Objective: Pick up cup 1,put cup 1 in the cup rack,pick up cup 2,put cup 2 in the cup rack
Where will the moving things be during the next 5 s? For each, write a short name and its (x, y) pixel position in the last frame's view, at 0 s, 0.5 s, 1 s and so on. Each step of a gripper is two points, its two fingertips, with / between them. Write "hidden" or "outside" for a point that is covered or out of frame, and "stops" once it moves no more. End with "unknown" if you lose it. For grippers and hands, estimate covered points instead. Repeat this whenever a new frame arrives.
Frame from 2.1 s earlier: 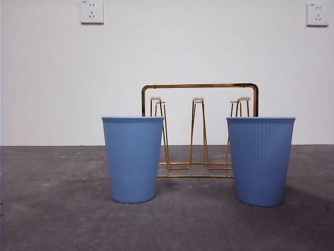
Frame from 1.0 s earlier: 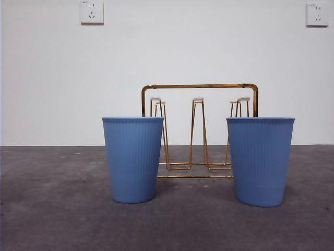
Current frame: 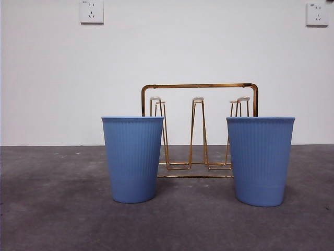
blue ribbed cup: (260, 159) (260, 159) (260, 155) (254, 61) hidden hidden hidden hidden hidden hidden hidden
right gripper: outside (258, 107)/(304, 120) (270, 133)/(289, 138) (282, 53)/(287, 56) outside outside outside outside outside outside outside

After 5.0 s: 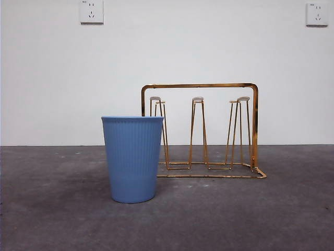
blue ribbed cup: hidden hidden (244, 4) (247, 18) (245, 58) (243, 77) (247, 100) (247, 121) (250, 129) stops
left gripper: outside outside outside (224, 9)/(262, 0) (224, 49)/(262, 42) (223, 69)/(260, 63) (226, 92)/(263, 87) (227, 112)/(264, 109) (230, 127)/(272, 122) (234, 148)/(285, 142) (244, 159)/(303, 146)

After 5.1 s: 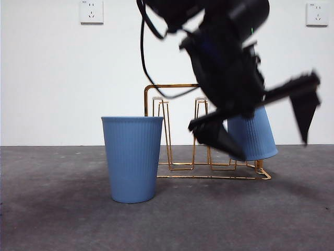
blue ribbed cup: (133, 157) (133, 157) (133, 157) (133, 157) (133, 157) (135, 99) hidden hidden hidden hidden hidden
left gripper: (246, 160)/(306, 146) (262, 31)/(324, 0) outside outside outside outside outside outside outside outside outside
right gripper: outside outside (170, 32)/(202, 60) (145, 101)/(179, 120) (149, 141)/(169, 150) (161, 92)/(166, 94) outside outside outside outside outside

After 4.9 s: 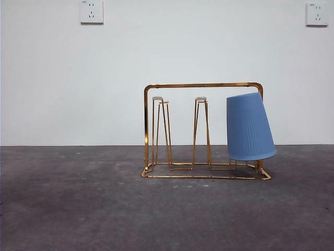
blue ribbed cup: hidden hidden hidden hidden hidden (135, 0) (140, 24) (152, 50) (158, 77) (157, 94) (157, 110)
left gripper: outside outside outside outside outside outside (123, 20)/(162, 14) (136, 43)/(173, 40) (142, 70)/(180, 69) (142, 85)/(179, 87) (142, 101)/(178, 105)

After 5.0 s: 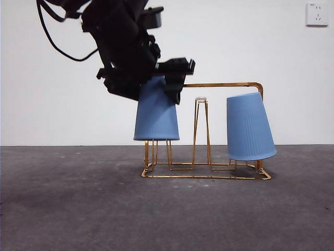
blue ribbed cup: (157, 110) (157, 122) (157, 127) stops
left gripper: (142, 101)/(178, 104) (142, 111)/(178, 115) (139, 132)/(179, 135) (128, 149)/(174, 151) (109, 102)/(160, 89) (92, 39)/(142, 1) outside outside outside outside outside

